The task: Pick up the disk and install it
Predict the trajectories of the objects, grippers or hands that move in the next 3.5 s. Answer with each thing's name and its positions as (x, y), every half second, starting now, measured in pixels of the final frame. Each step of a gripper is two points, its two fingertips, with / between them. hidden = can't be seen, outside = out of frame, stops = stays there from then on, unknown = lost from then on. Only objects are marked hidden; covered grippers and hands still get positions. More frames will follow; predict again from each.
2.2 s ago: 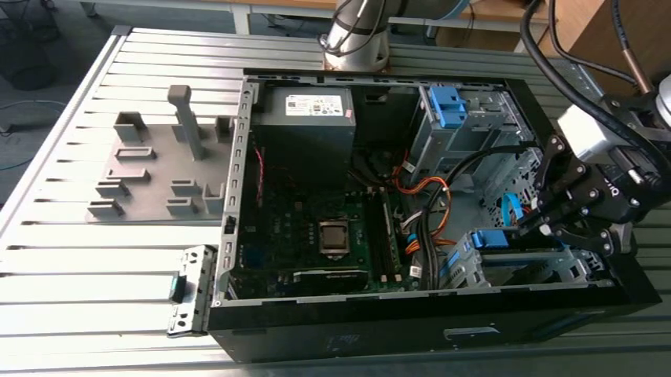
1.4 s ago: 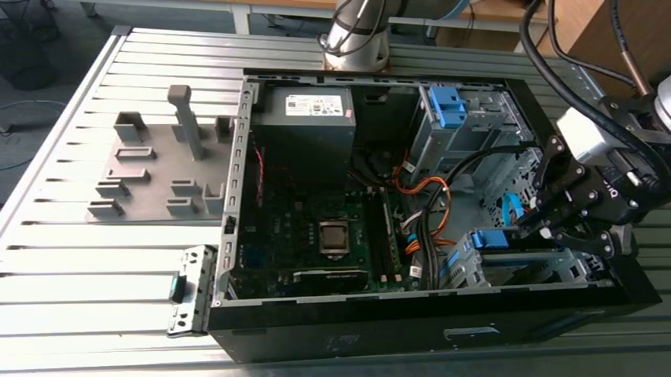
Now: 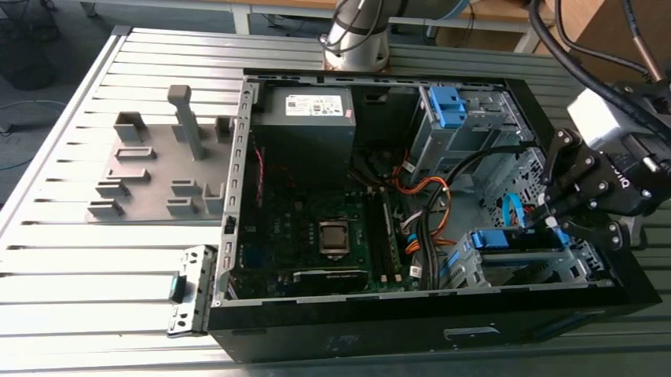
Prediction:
black robot gripper: (524, 217)/(527, 227) (523, 218)/(526, 228) (521, 220)/(525, 229) (520, 221)/(523, 230) (526, 219)/(529, 229) (532, 217)/(535, 227) (538, 216)/(542, 225) (541, 215)/(545, 224)

